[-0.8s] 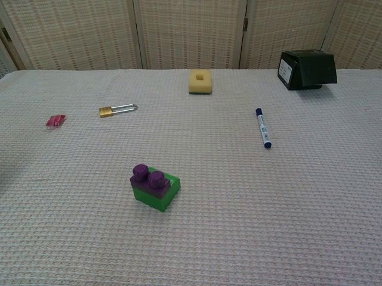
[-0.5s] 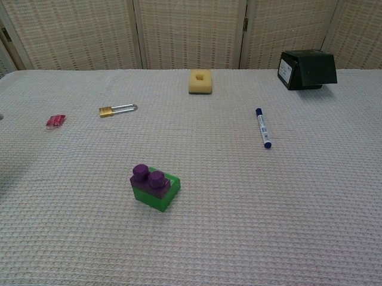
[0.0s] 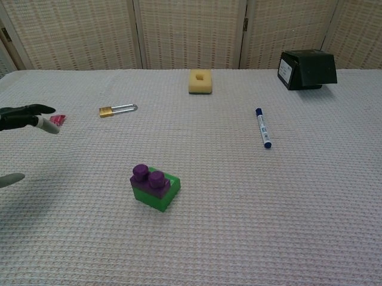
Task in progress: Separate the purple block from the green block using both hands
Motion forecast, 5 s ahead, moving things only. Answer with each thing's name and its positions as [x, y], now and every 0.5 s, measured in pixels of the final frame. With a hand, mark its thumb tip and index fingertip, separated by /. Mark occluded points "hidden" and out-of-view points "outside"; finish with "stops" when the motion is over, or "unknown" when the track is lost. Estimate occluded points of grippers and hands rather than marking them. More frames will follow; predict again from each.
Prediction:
purple block: [150, 181] [150, 181] [151, 182] [151, 182] [150, 182] [148, 175] [144, 159] [145, 135] [147, 121] [147, 117] [149, 114]
green block: [156, 188] [156, 188] [157, 189] [157, 189] [157, 190] [155, 181] [155, 163] [158, 142] [159, 129] [158, 126] [160, 123]
left robot hand: [24, 176]/[58, 132] [72, 184]/[99, 146] [113, 189]/[134, 159] [137, 192]/[155, 165] [145, 193]/[157, 171] [145, 186]/[153, 167] [143, 170]/[149, 148] [146, 148]/[148, 124] [148, 134]/[148, 109] [148, 130]/[148, 106] [150, 127]/[150, 103]
right robot hand: outside outside outside outside outside outside [377, 172]/[337, 101] [318, 165]/[293, 95] [255, 163]/[248, 99] [224, 164]/[225, 104] [186, 151]/[191, 93]

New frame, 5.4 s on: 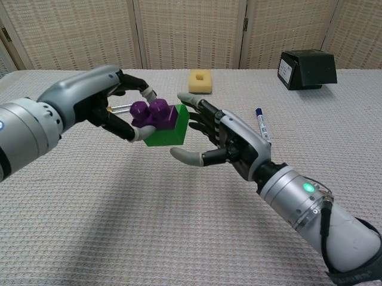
purple block: [154, 115] [158, 120] [155, 116] [154, 105] [142, 102] [121, 121] [117, 151] [124, 168] [128, 179] stops
green block: [165, 125] [167, 130] [168, 124] [179, 125] [197, 121] [237, 121] [281, 140] [285, 148] [282, 152] stops
left robot hand: [155, 128]/[155, 104] [159, 134]/[158, 110] [158, 130]/[158, 104] [157, 119]/[157, 93] [144, 114]/[144, 90] [122, 132]/[124, 111] [117, 160]/[120, 141] [122, 175]/[129, 148] [116, 173]/[131, 129] [70, 139]/[92, 88] outside
right robot hand: [171, 151]/[178, 95] [170, 151]/[175, 111] [169, 139]/[174, 103] [182, 141]/[190, 104] [201, 138]/[204, 99] [243, 138]/[235, 101] [289, 156]/[271, 122] [300, 165]/[276, 125] [320, 167]/[286, 110] [377, 138]/[339, 70] outside

